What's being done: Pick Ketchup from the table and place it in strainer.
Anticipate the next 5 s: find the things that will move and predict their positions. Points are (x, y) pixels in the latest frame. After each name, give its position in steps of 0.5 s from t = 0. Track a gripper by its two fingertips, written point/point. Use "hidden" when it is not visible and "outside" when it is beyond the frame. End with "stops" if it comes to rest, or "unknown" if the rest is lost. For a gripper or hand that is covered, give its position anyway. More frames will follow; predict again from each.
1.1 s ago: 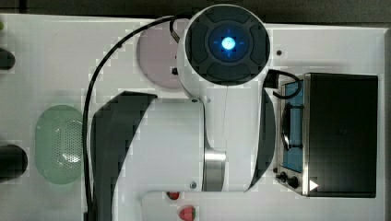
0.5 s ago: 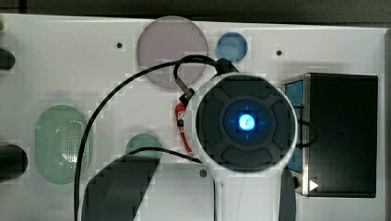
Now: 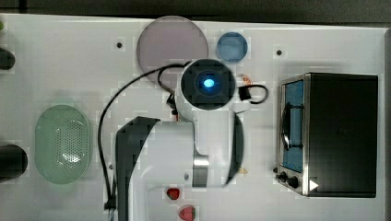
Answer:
red ketchup bottle: (187, 127) hidden (187, 127) (187, 127) (188, 123) (175, 117) (138, 110) (112, 119) (89, 133) (70, 145) hidden
gripper: (211, 126)/(181, 110) (204, 131)/(176, 131) (203, 120)/(176, 122) (201, 129)/(177, 132) (197, 128)/(179, 129) (198, 122)/(178, 122) (157, 110)/(133, 110) (91, 143)/(66, 143) (61, 155)/(37, 154) (78, 152)/(49, 146) (106, 146)/(76, 134)

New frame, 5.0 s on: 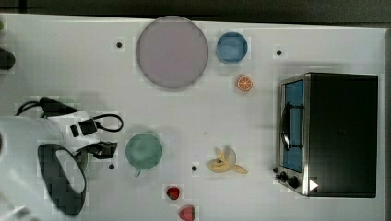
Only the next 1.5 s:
gripper: (109, 146)/(78, 132) (170, 123)/(135, 88) (264, 141)/(244, 100) (242, 144)/(220, 108)

